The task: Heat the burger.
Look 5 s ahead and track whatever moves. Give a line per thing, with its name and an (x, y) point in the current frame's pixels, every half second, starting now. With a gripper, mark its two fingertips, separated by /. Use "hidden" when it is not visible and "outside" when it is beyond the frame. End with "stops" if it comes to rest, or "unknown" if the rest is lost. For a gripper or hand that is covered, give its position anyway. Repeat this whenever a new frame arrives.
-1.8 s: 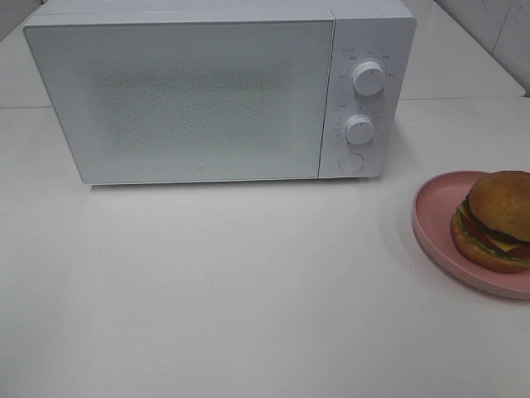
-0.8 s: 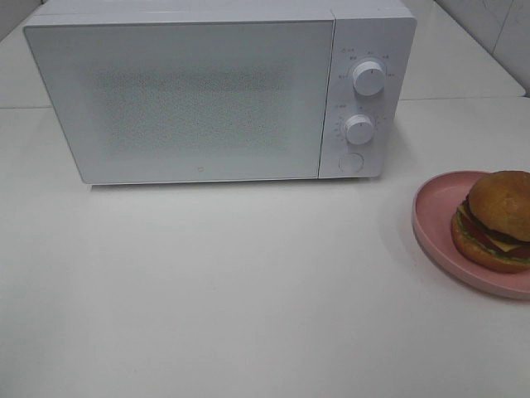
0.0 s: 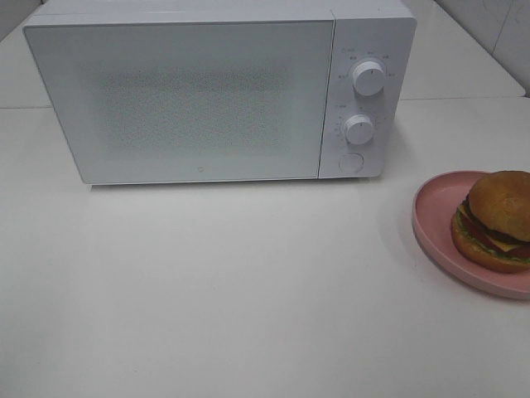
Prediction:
black robot gripper: outside outside outside outside (518, 78)/(522, 66) (404, 125)/(418, 101) (355, 152)/(366, 133) (329, 171)/(333, 162) (340, 164)/(343, 157) (340, 160)/(341, 154) (349, 159)/(349, 154)

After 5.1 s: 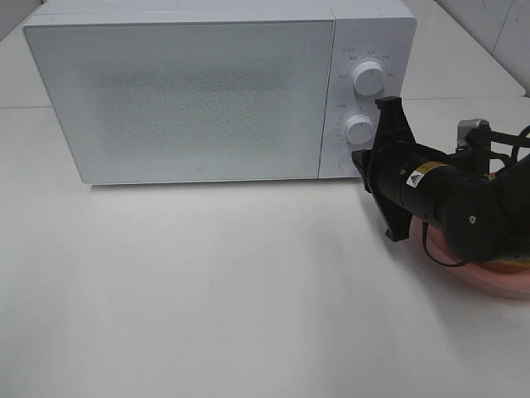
white microwave door: (189, 103) (189, 103) (189, 103) (189, 103) (189, 103) (189, 103) (189, 103) (189, 103) (189, 104) (167, 148) (123, 182)
black robot gripper: (353, 159)/(353, 154) (347, 161)/(347, 156) (342, 167)/(342, 162) (345, 161)/(345, 156) (348, 163)/(348, 158) (347, 163)/(347, 158) (347, 164)/(347, 159) (347, 164)/(347, 159) (346, 163)/(346, 158) (346, 163)/(346, 158) (342, 164)/(342, 159)

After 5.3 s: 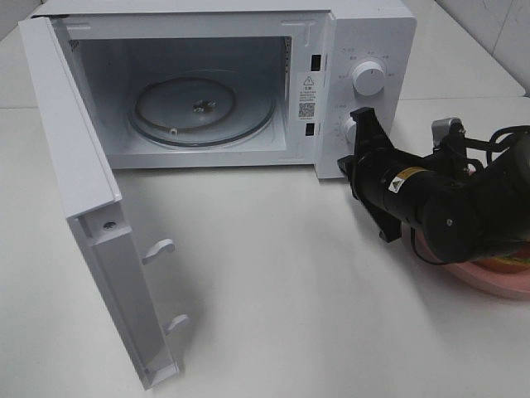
black robot gripper: (339, 165)/(339, 160) (301, 148)/(305, 142) (276, 180)/(279, 153) (287, 204)/(293, 168) (320, 214)/(329, 188) (349, 225)/(373, 223) (343, 234)/(380, 221) (356, 233)/(419, 212) (386, 234)/(450, 213) (390, 259)/(449, 235) (398, 270)/(439, 250)

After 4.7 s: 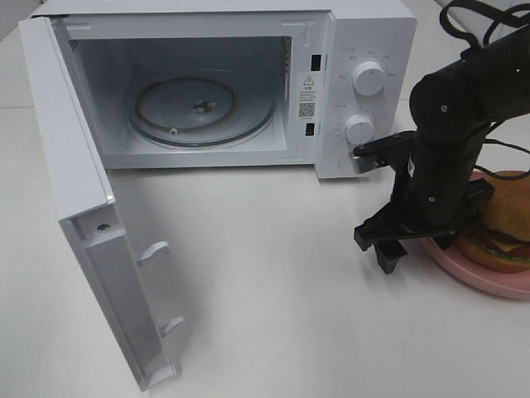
pink plate: (494, 235) (491, 237) (490, 236) (473, 233) (462, 231) (429, 230) (362, 224) (306, 222) (275, 220) (246, 200) (232, 174)
burger: (500, 221) (499, 221) (498, 221) (481, 217) (474, 214) (440, 206) (373, 195) (309, 192) (274, 192) (247, 173) (234, 147)
black robot gripper: (388, 273)/(445, 248) (405, 268)/(436, 252) (417, 265)/(431, 253) (405, 268)/(419, 256) (406, 277)/(418, 266) (392, 279)/(401, 266) (361, 285)/(365, 269) (340, 279)/(344, 262) (323, 271)/(327, 255) (302, 250)/(306, 236) (286, 221)/(290, 207)

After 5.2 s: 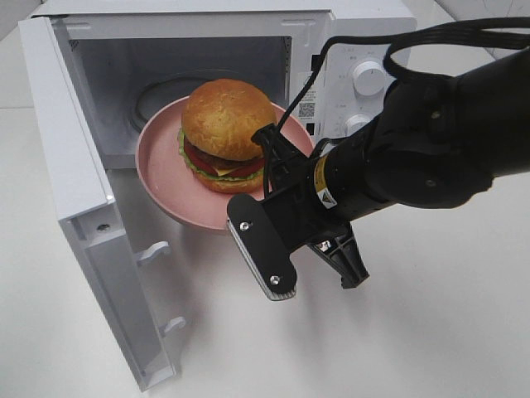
pink plate: (226, 163) (201, 151) (181, 153) (176, 125) (211, 122) (218, 118) (218, 122) stops
burger: (229, 136) (203, 128) (181, 127) (176, 101) (214, 99) (226, 96) (224, 101) stops
black robot gripper: (280, 209)/(283, 196) (251, 191)/(254, 178) (224, 187)/(227, 176) (210, 164)/(212, 153) (229, 162)/(230, 151) (225, 158)/(228, 146) (223, 160)/(236, 146) (220, 169)/(251, 145) (224, 187)/(277, 162) (265, 194)/(321, 168) (353, 175)/(415, 150)

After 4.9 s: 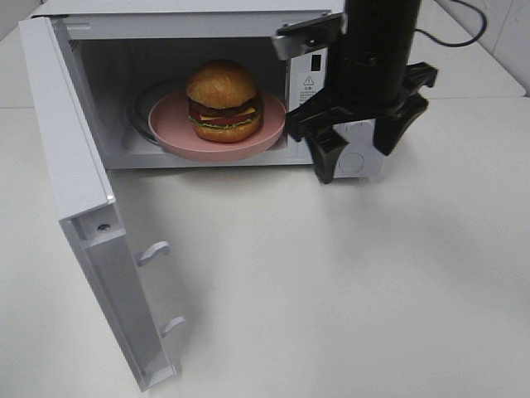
black robot gripper: (325, 182)/(385, 154) (409, 160)/(475, 142) outside outside outside outside outside outside outside outside outside

